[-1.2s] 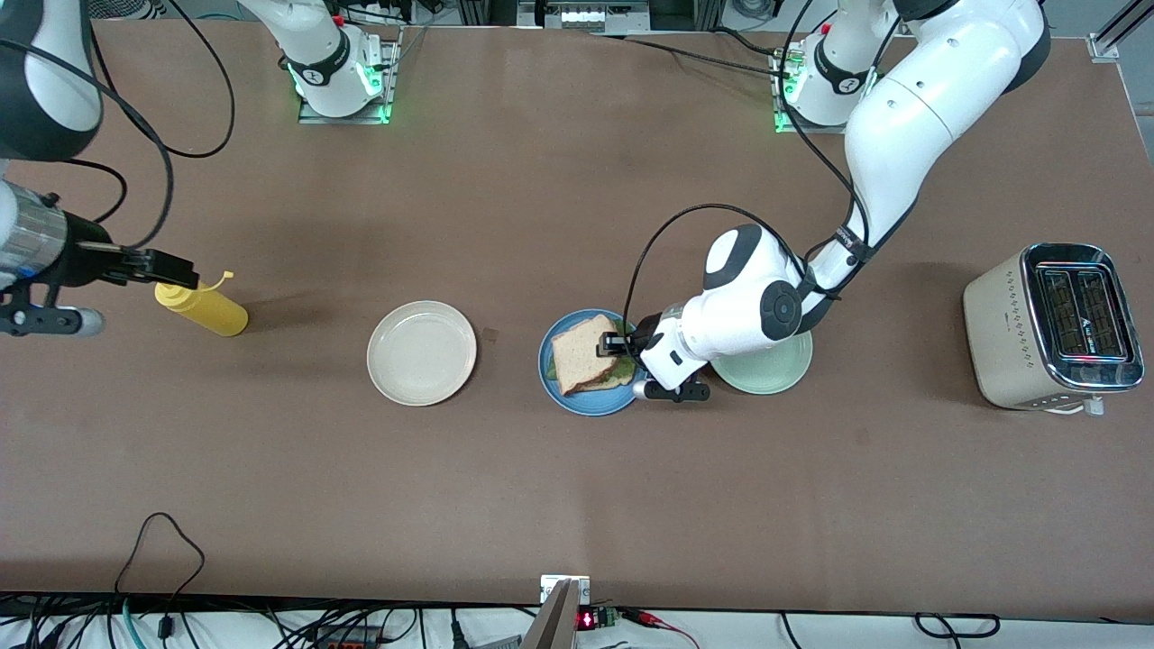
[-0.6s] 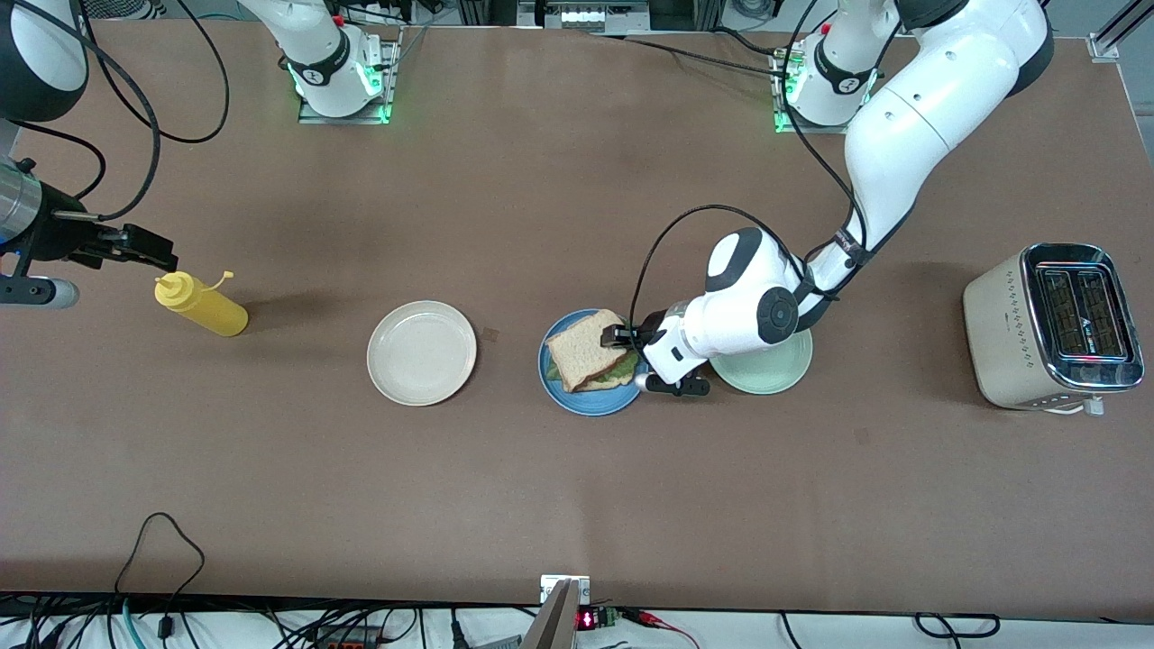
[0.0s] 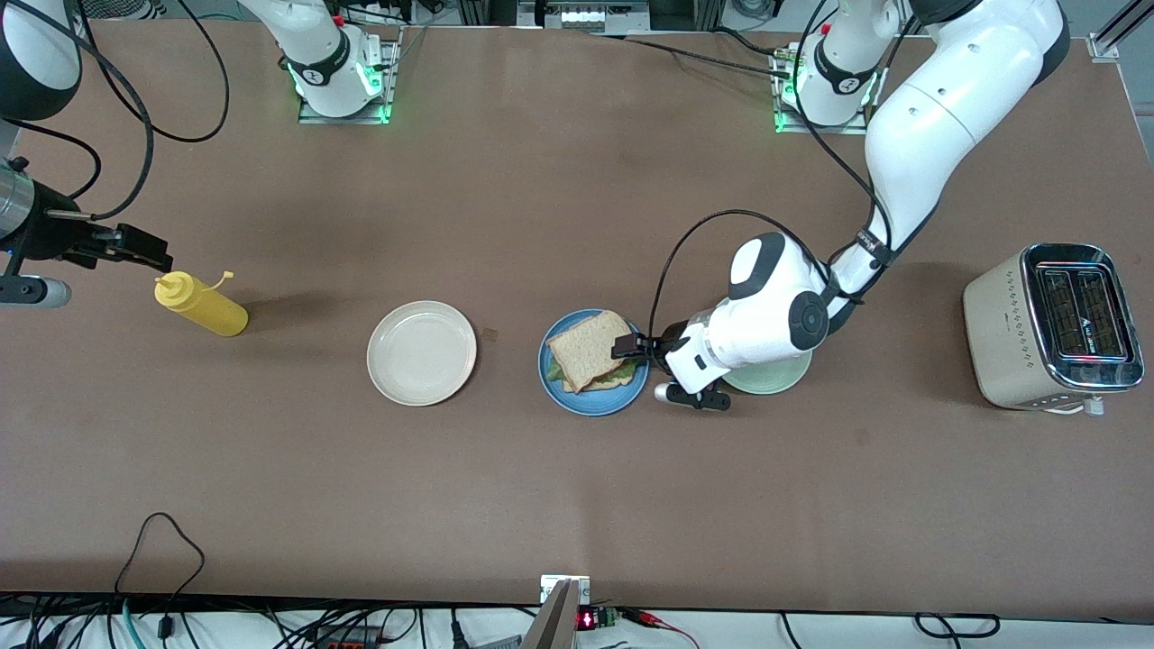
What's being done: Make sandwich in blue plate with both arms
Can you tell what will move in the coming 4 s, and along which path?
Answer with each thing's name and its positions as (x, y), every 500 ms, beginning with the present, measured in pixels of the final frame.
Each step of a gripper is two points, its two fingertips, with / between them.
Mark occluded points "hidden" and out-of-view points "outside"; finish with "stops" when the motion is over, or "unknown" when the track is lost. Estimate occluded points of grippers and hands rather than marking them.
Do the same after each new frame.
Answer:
robot's left gripper: (614, 351)/(649, 357) (684, 358)/(726, 366) (735, 346)/(789, 356) (827, 353)/(886, 355) (911, 356)/(980, 355) (966, 303)/(1039, 301) (954, 268)/(1025, 267) (944, 261)/(1013, 259) (936, 257)/(1006, 255)

